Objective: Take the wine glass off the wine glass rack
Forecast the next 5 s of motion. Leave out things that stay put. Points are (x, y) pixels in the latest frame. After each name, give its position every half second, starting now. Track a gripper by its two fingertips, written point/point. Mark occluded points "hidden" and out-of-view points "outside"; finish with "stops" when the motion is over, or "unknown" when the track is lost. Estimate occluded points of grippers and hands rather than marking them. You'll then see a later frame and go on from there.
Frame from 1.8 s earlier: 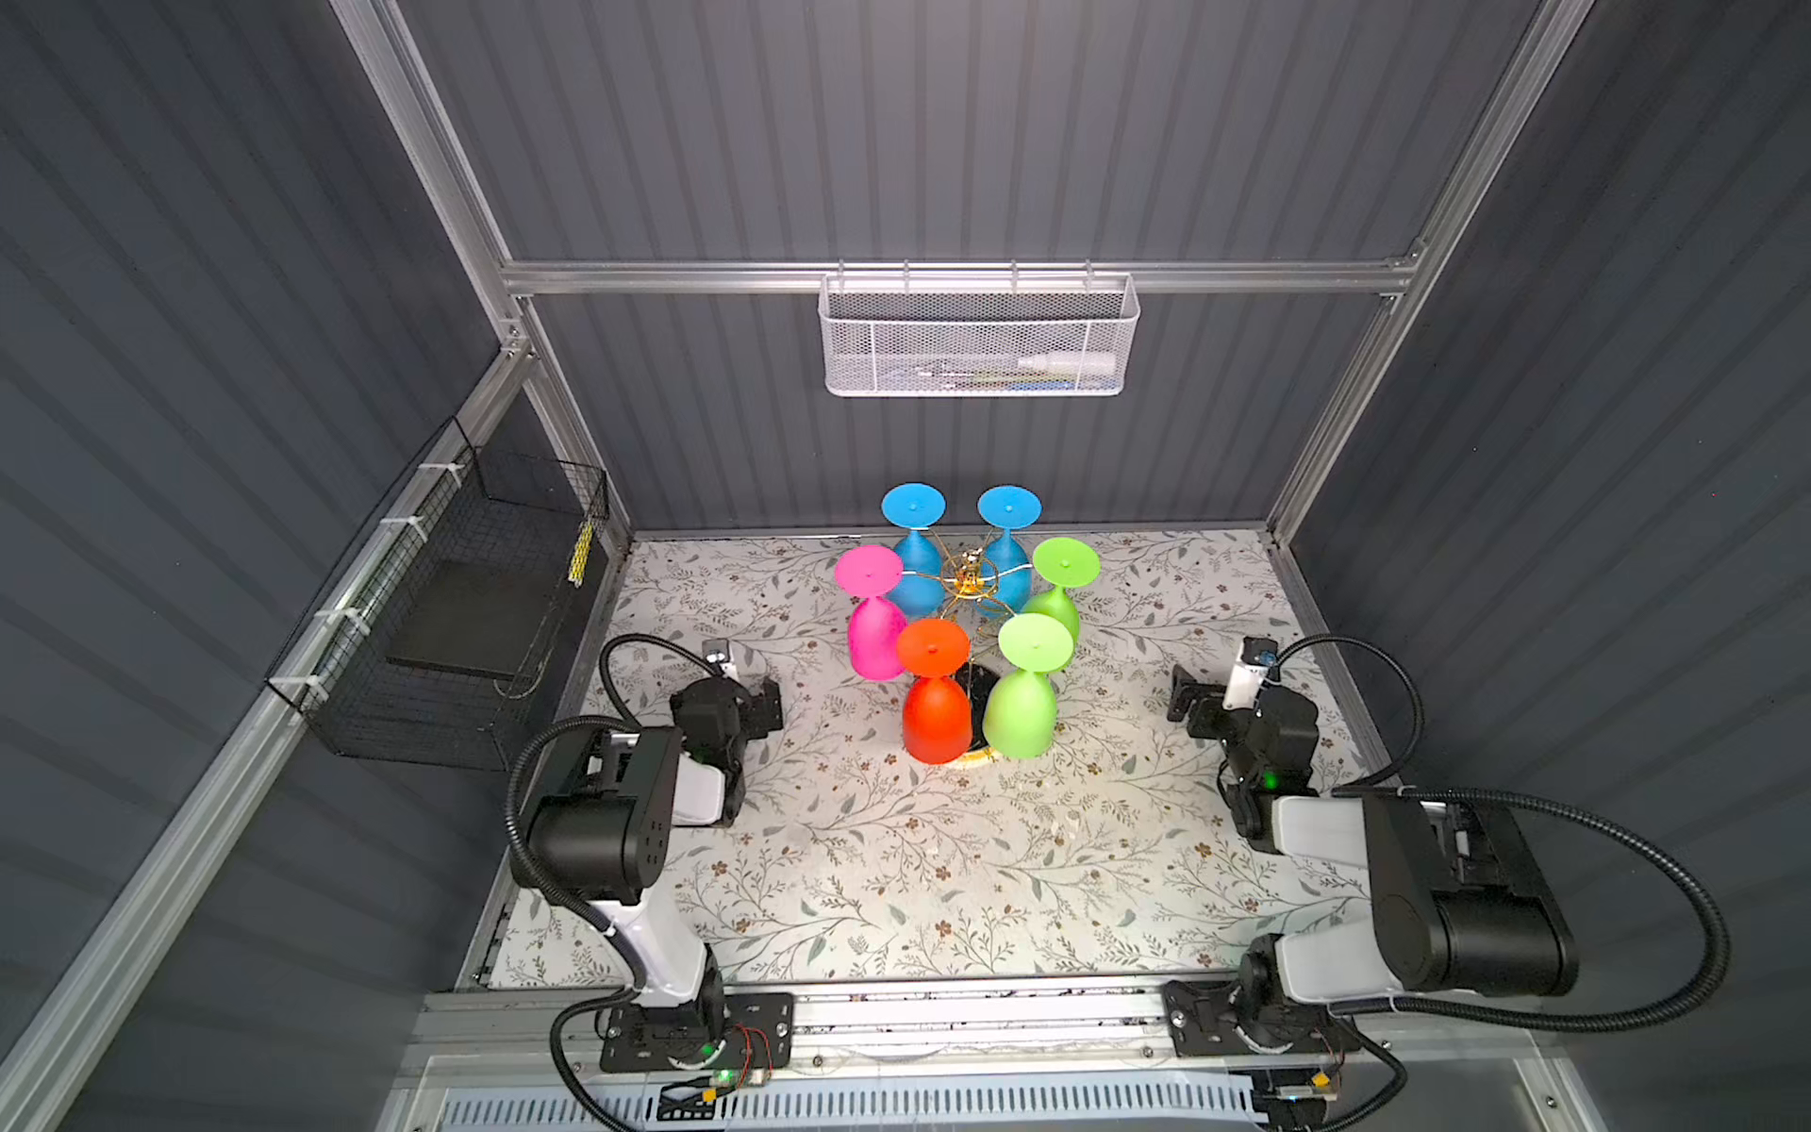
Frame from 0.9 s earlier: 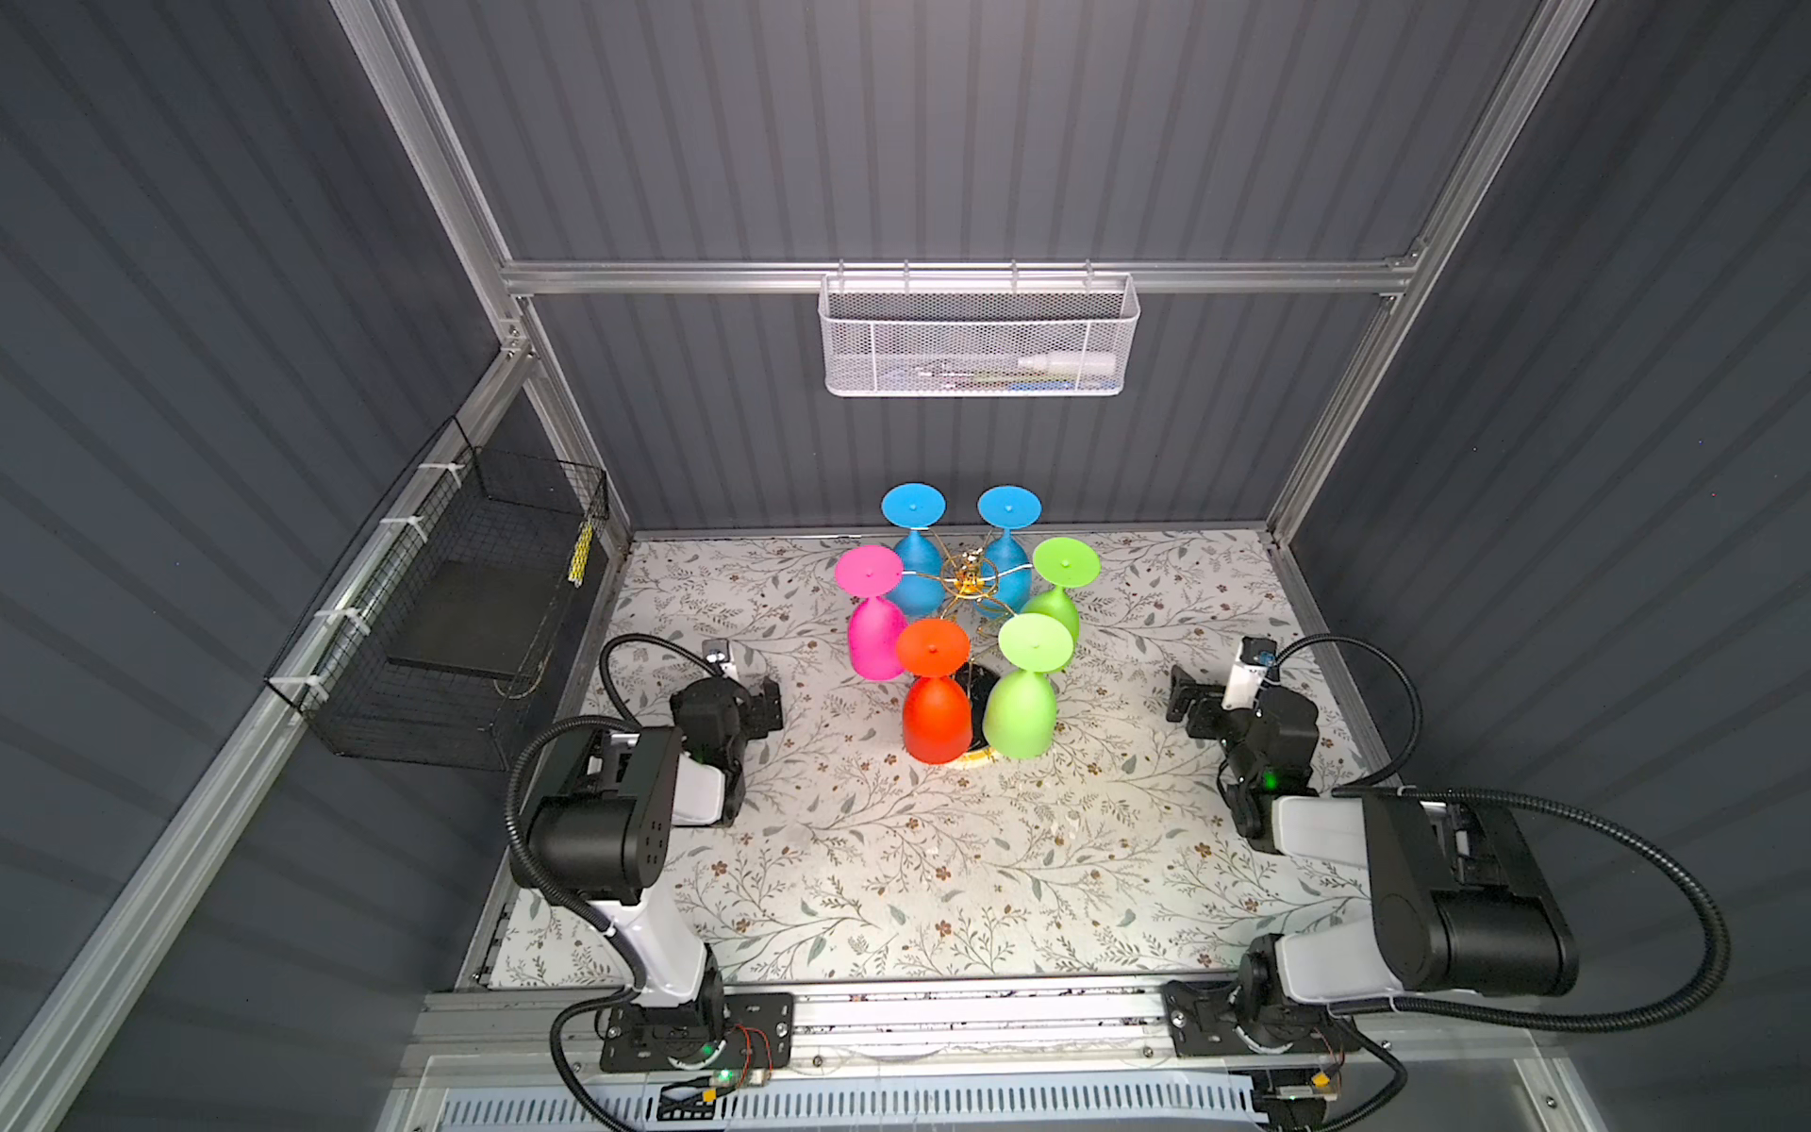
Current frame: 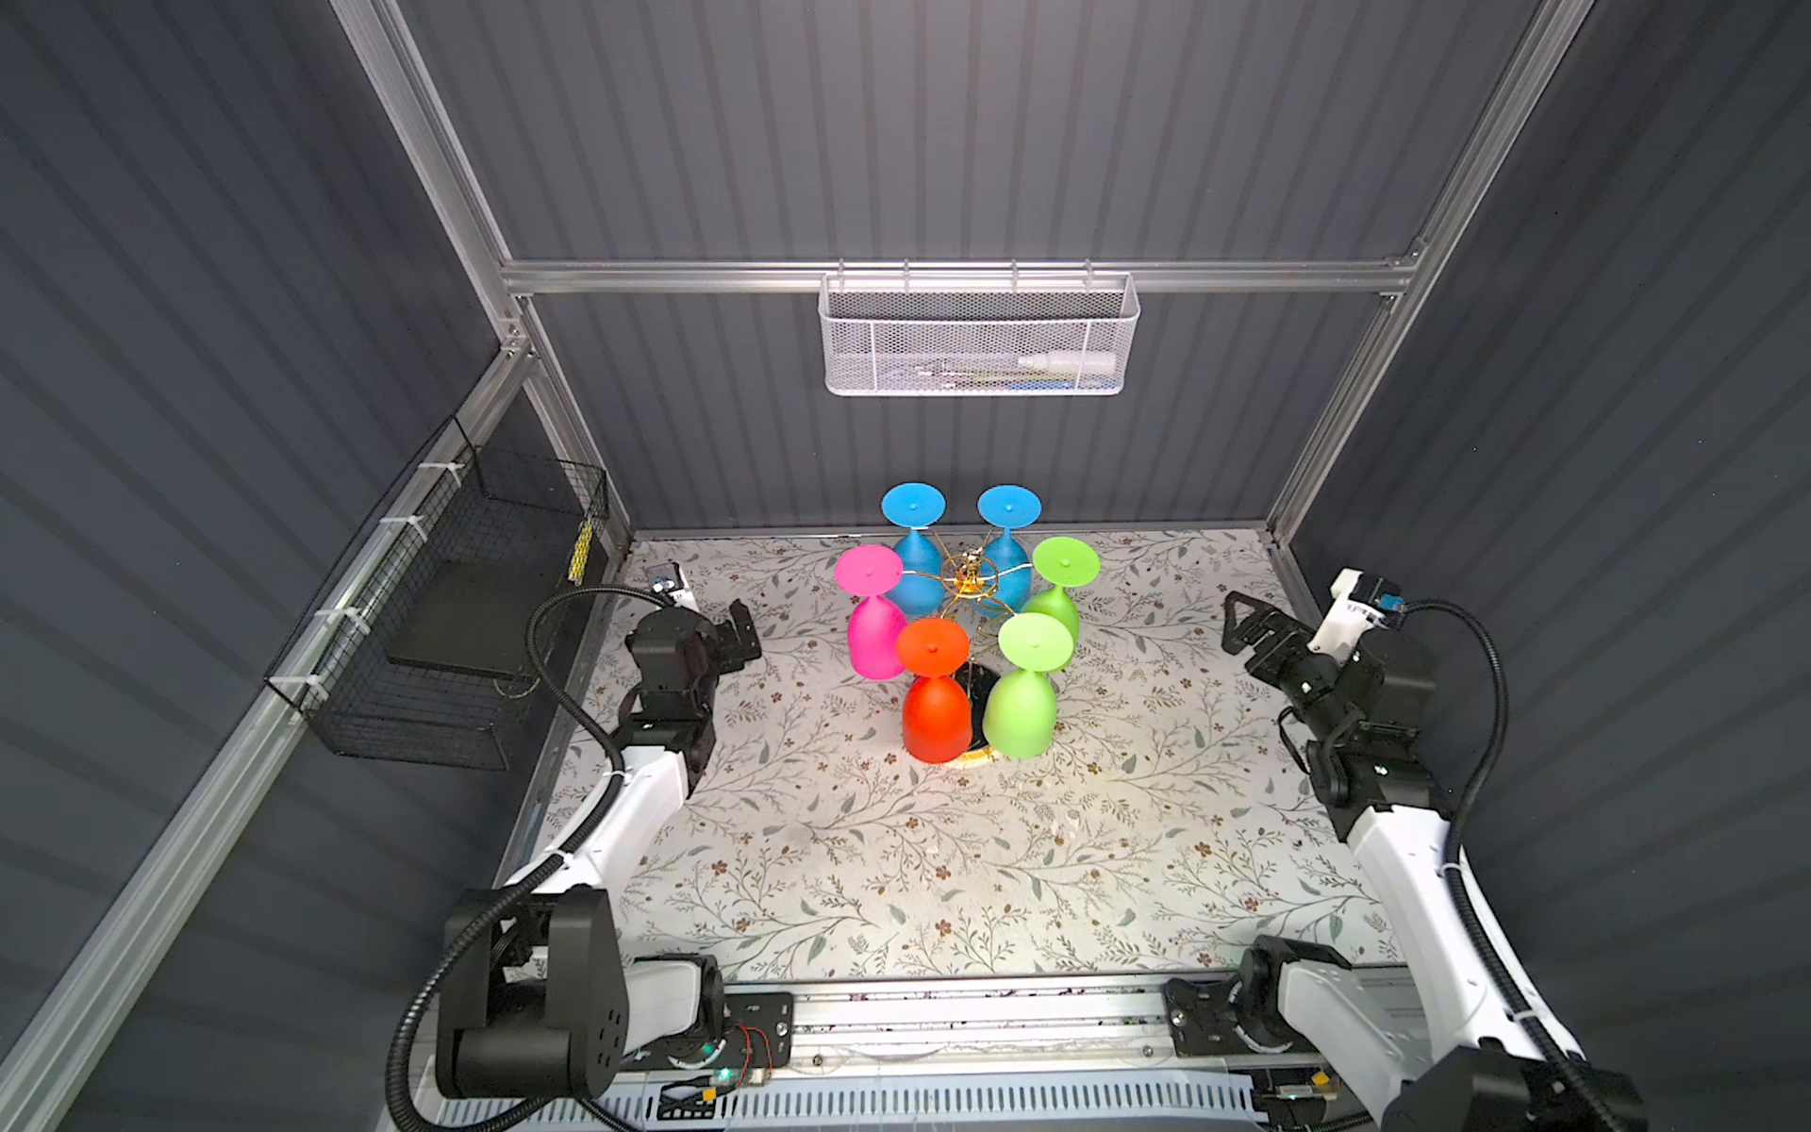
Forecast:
green plastic wine glass: (1027, 688) (1027, 688) (1027, 688) (1027, 688) (1026, 687) (1028, 681) (1034, 672) (1033, 662) (1023, 654) stops
robot's right gripper: (1233, 595)/(1289, 622) (1210, 665)/(1245, 682) (1143, 685)/(1164, 696) (1081, 653)/(1095, 670) (1057, 625)/(1064, 637) (1054, 631)/(1056, 634) (1063, 630)/(1063, 631) (1066, 623)/(1066, 623) (1048, 609)/(1049, 609) (1037, 606)/(1037, 606) (1035, 597)/(1035, 598)

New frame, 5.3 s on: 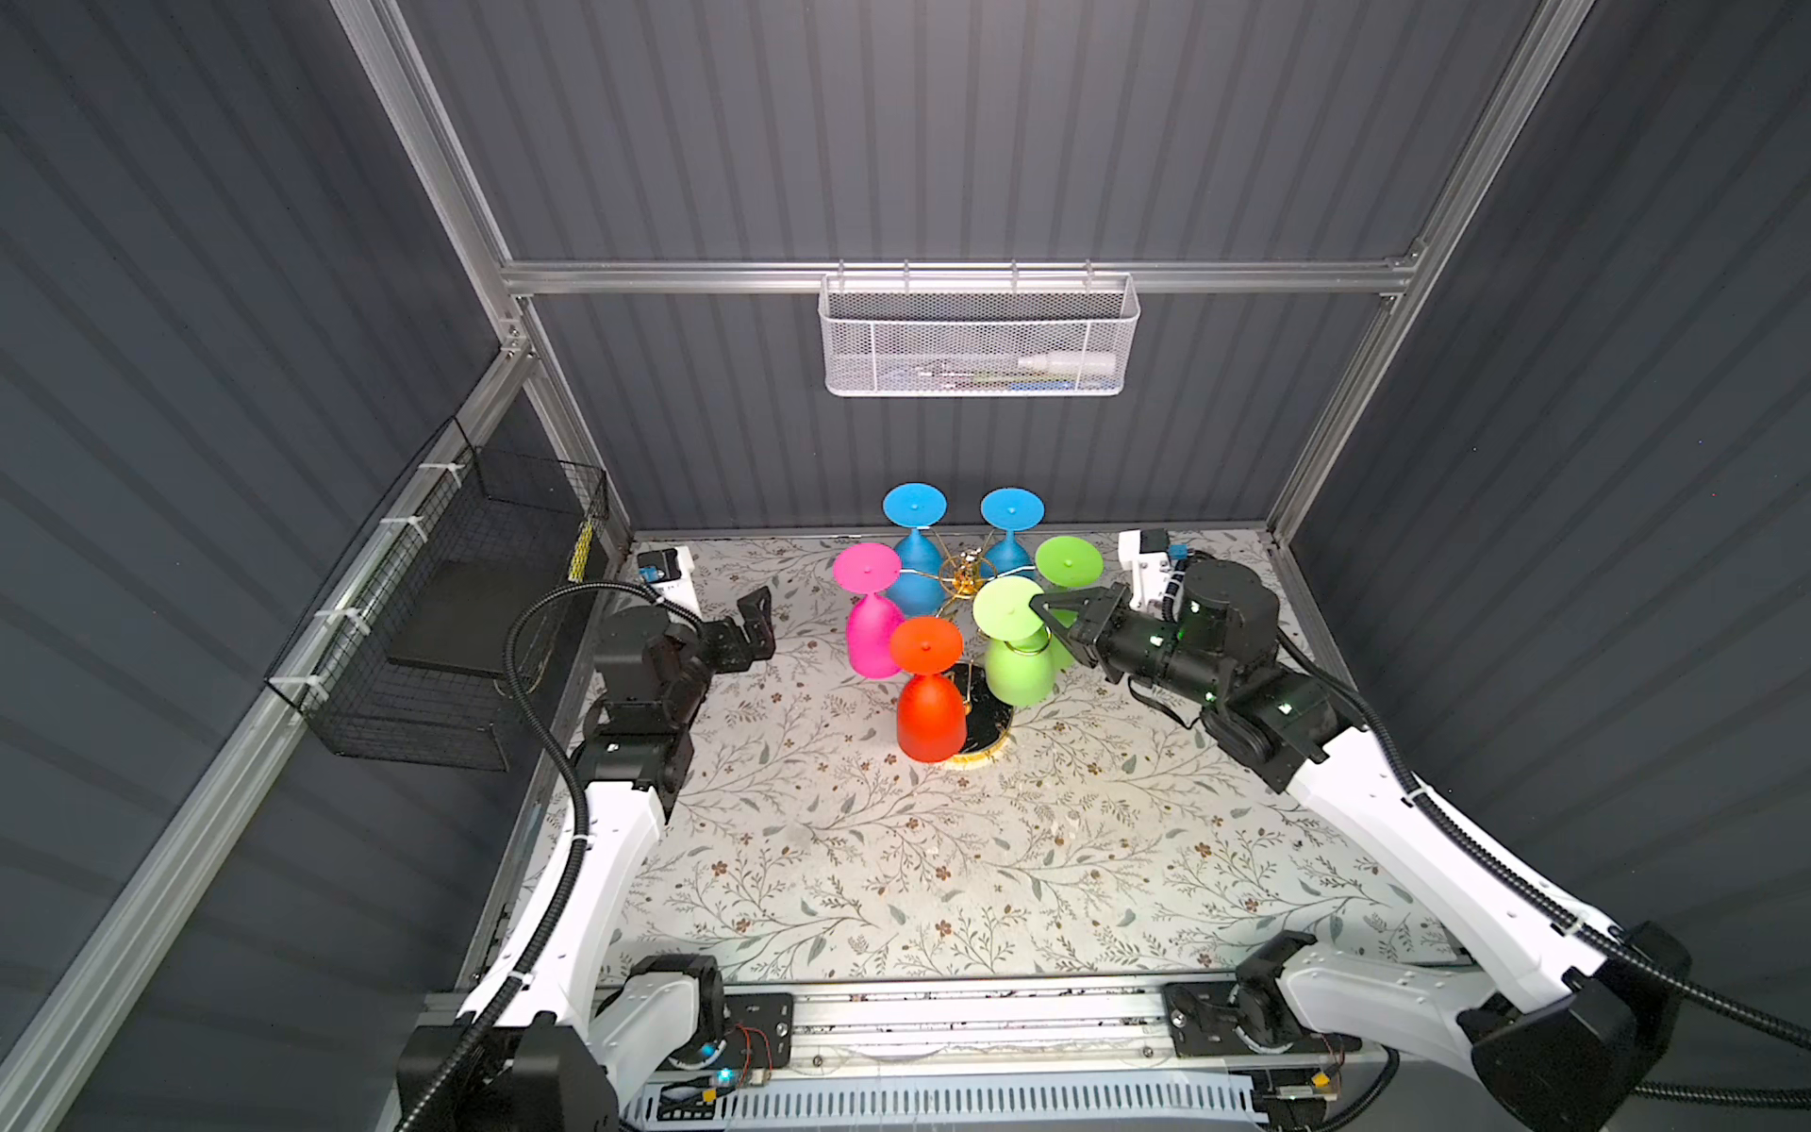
green plastic wine glass: (1016, 642) (1010, 636) (1017, 652) (1034, 683) (1070, 704) (1156, 651) (1149, 573) (1092, 546) (1076, 538) (1064, 518) (1081, 509)
robot's left gripper: (695, 601)/(767, 593) (696, 601)/(768, 593) (696, 601)/(768, 593) (697, 601)/(769, 593) (693, 598)/(766, 590) (748, 517)/(800, 531) (916, 520)/(940, 546) (1028, 532)/(1040, 565) (1052, 547)/(1056, 568) (1052, 549)/(1053, 551) (1062, 528)/(1062, 529)
robot's right gripper: (1035, 597)/(1035, 597) (1027, 588)/(1027, 589) (1015, 603)/(1016, 604) (1032, 632)/(1032, 633) (1074, 678)/(1074, 678) (1180, 635)/(1181, 636) (1157, 564)/(1158, 563) (1093, 545)/(1094, 544) (1081, 542)/(1081, 541) (1083, 535)/(1083, 534) (1101, 568)/(1140, 542)

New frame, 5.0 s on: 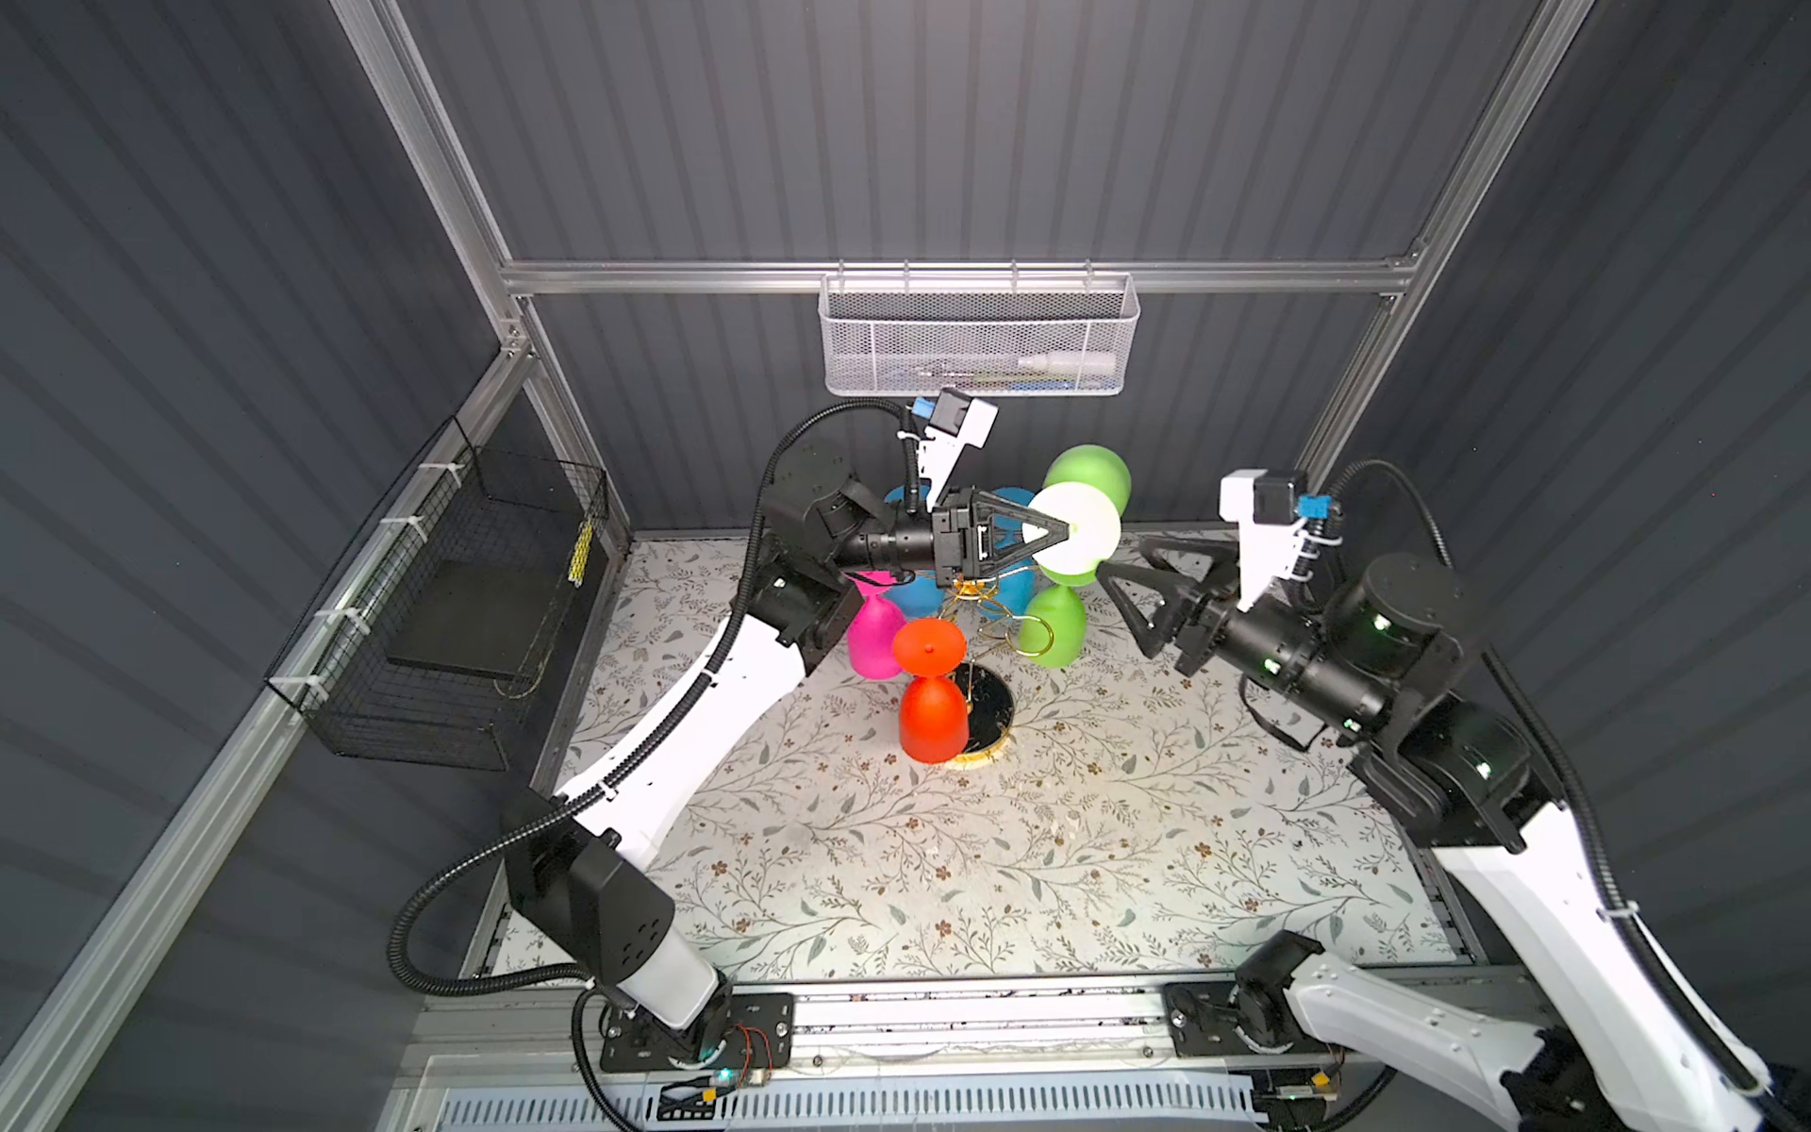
green plastic wine glass: (1081, 509) (1066, 500) (1062, 507) (1064, 512) (1067, 514) (1068, 510) (1070, 506) (1071, 505) (1084, 516) (1109, 532) (1117, 544)
robot's left gripper: (1062, 528)/(1062, 529) (1058, 511)/(1058, 511) (1052, 512)/(1052, 512) (1052, 512)/(1052, 512) (1054, 514)/(1054, 514) (1057, 512)/(1057, 512) (1056, 504)/(1056, 504) (1056, 512)/(1057, 508) (1030, 505)/(1039, 500) (941, 445)/(981, 470) (986, 443)/(1019, 502)
robot's right gripper: (1101, 568)/(1140, 542) (1077, 609)/(1151, 560) (1072, 569)/(1147, 511) (1057, 566)/(1120, 498) (1041, 553)/(1099, 487) (1042, 544)/(1102, 479) (1044, 535)/(1101, 476) (1043, 542)/(1094, 492) (1056, 556)/(1104, 509) (1084, 578)/(1134, 534) (1092, 605)/(1141, 566)

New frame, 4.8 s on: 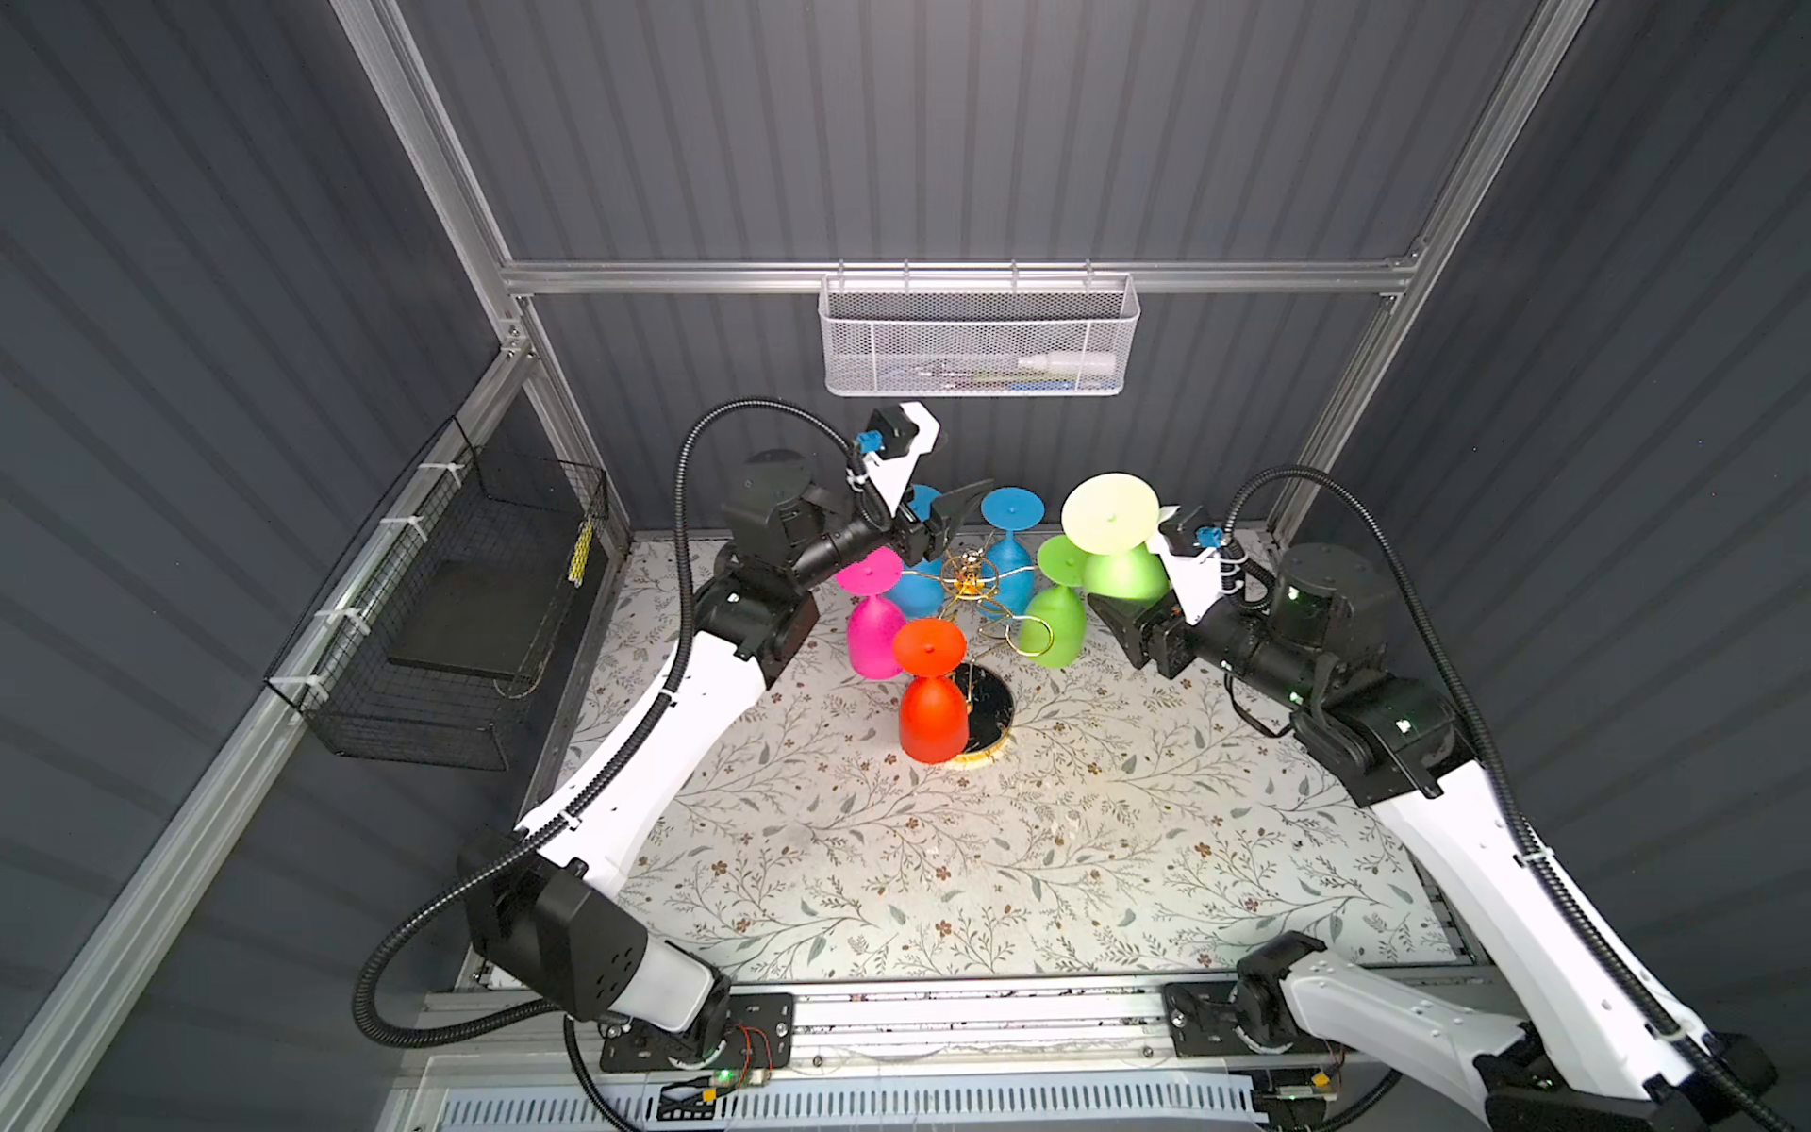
green plastic wine glass: (1118, 541) (1115, 549) (1104, 556) (1096, 560) (1093, 560) (1094, 555) (1098, 543) (1074, 520) (1029, 496) (1037, 507) (1043, 519)
robot's left gripper: (950, 439)/(991, 485) (1017, 469)/(1040, 532) (1041, 482)/(1056, 542) (1051, 486)/(1061, 531) (1072, 507)/(1076, 539) (1070, 498)/(1071, 503) (1052, 480)/(1053, 483) (984, 480)/(987, 482) (937, 487)/(939, 488) (950, 501)/(952, 502) (956, 510)/(958, 511)
robot's right gripper: (1092, 593)/(1142, 552) (1093, 604)/(1141, 566) (1081, 612)/(1128, 574) (1077, 617)/(1124, 579) (1074, 615)/(1120, 579) (1070, 611)/(1115, 576) (1089, 599)/(1146, 557) (1174, 570)/(1221, 543) (1170, 578)/(1194, 575) (1132, 564)/(1150, 564) (1121, 534)/(1135, 533)

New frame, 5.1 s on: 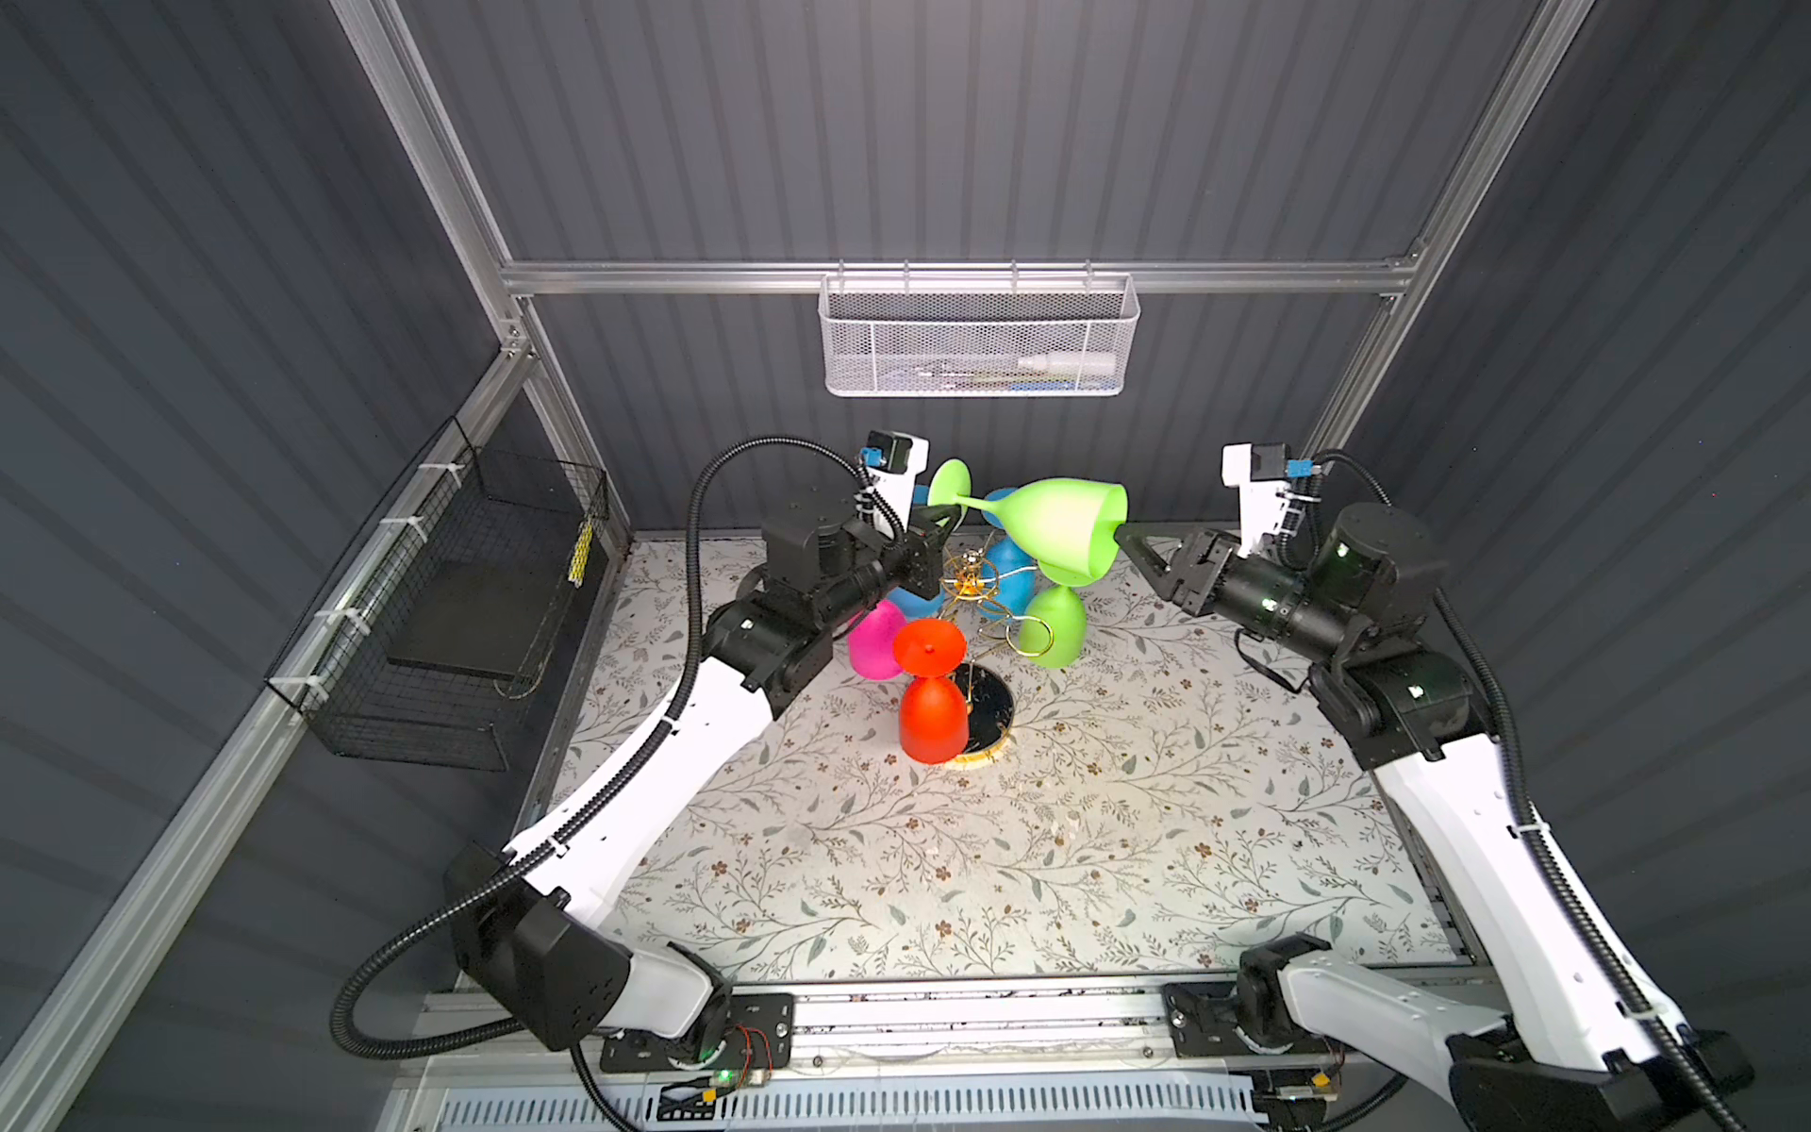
green plastic wine glass: (1044, 521) (1074, 503) (1104, 485) (1231, 526) (1213, 579) (1177, 567) (1151, 569) (1128, 573) (1124, 583) (1121, 596) (1121, 604)
robot's left gripper: (957, 511)/(960, 512) (956, 514)/(959, 515) (891, 499)/(956, 518) (761, 502)/(849, 515) (688, 551)/(769, 543) (692, 577)/(769, 569) stops
robot's right gripper: (1118, 532)/(1131, 532) (1094, 527)/(1095, 527) (1145, 498)/(1145, 498) (1290, 533)/(1290, 533) (1267, 579)/(1267, 580) (1224, 560)/(1225, 560) (1185, 548)/(1186, 548) (1162, 557)/(1162, 557) (1153, 568)/(1154, 567) (1151, 573)/(1152, 573) (1141, 579)/(1154, 578)

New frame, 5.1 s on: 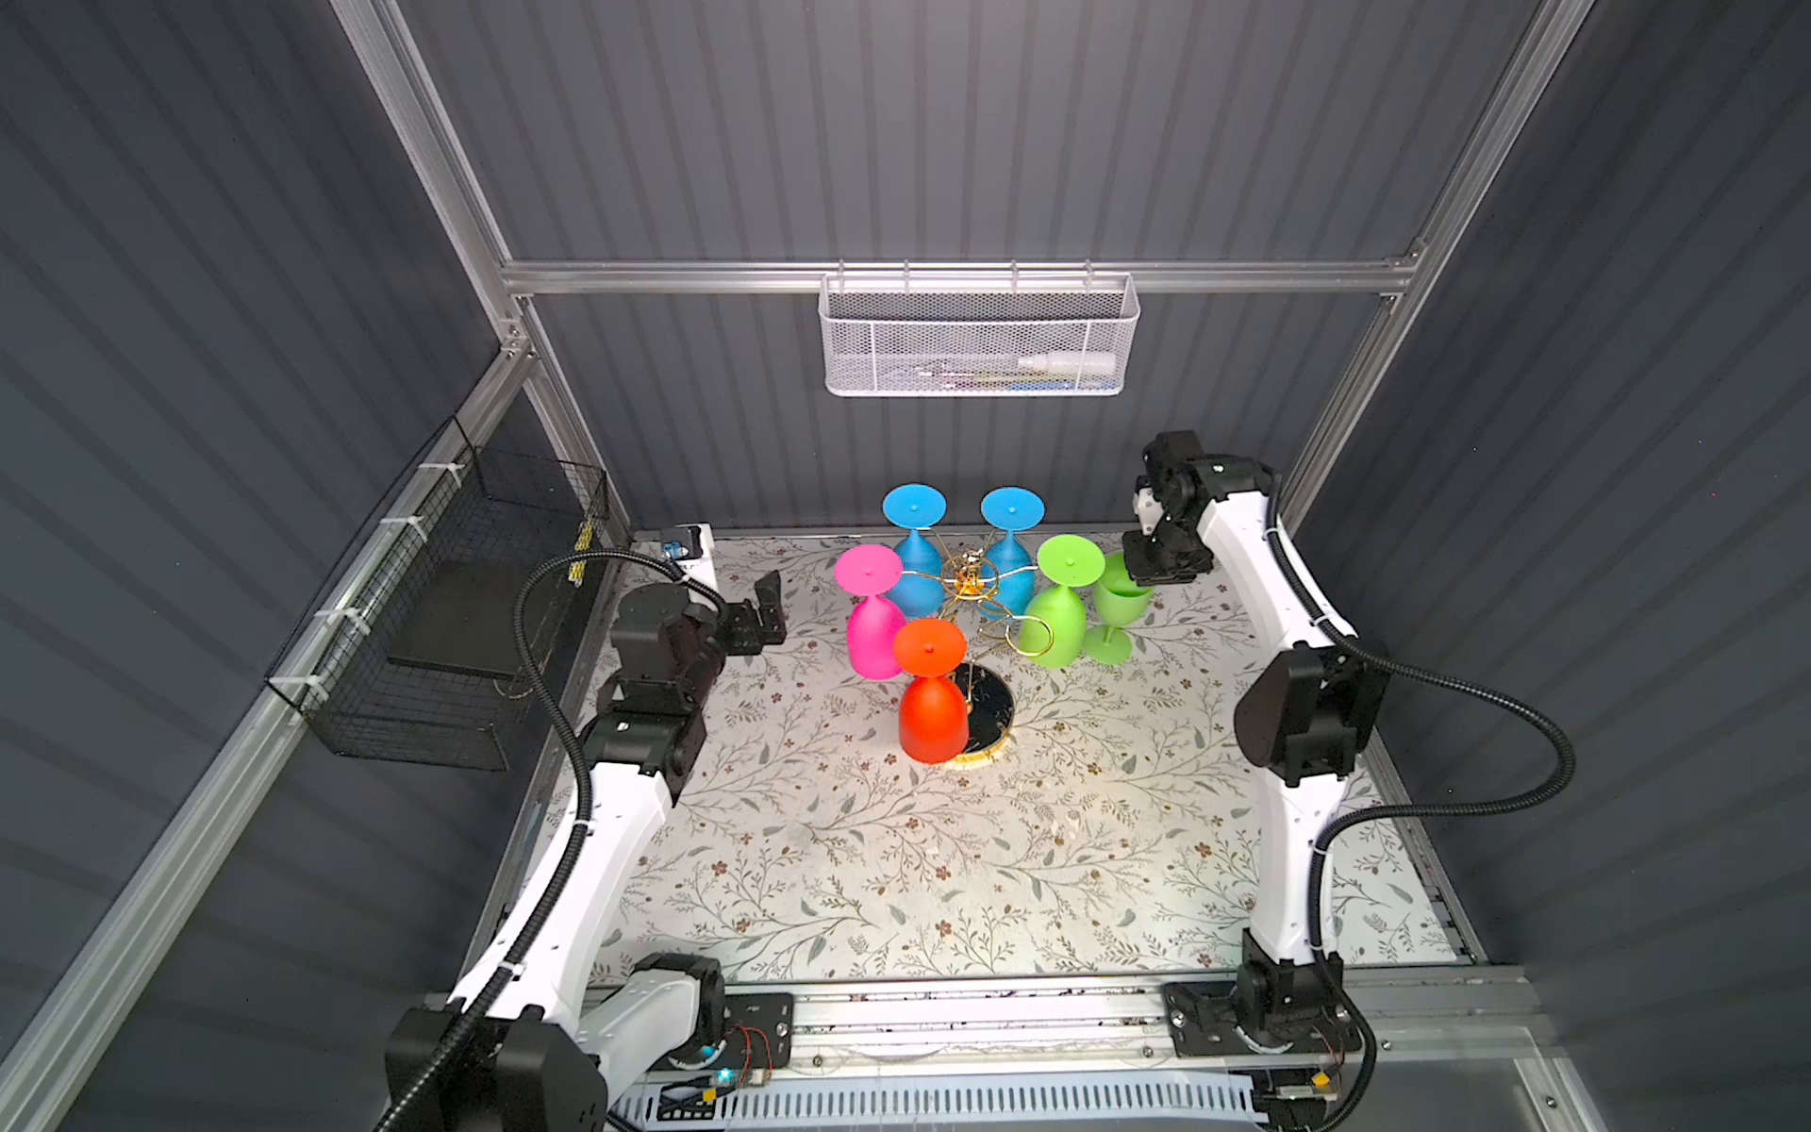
robot's right gripper: (1136, 576)/(1154, 575) (1158, 538)/(1190, 543) (1129, 574)/(1159, 587) (1084, 557)/(1104, 572) (1084, 554)/(1094, 563) (1086, 553)/(1087, 554) (1081, 554)/(1082, 555) (1076, 550)/(1077, 551) (1067, 558)/(1067, 558) (1070, 572)/(1070, 573) (1080, 584)/(1080, 584)

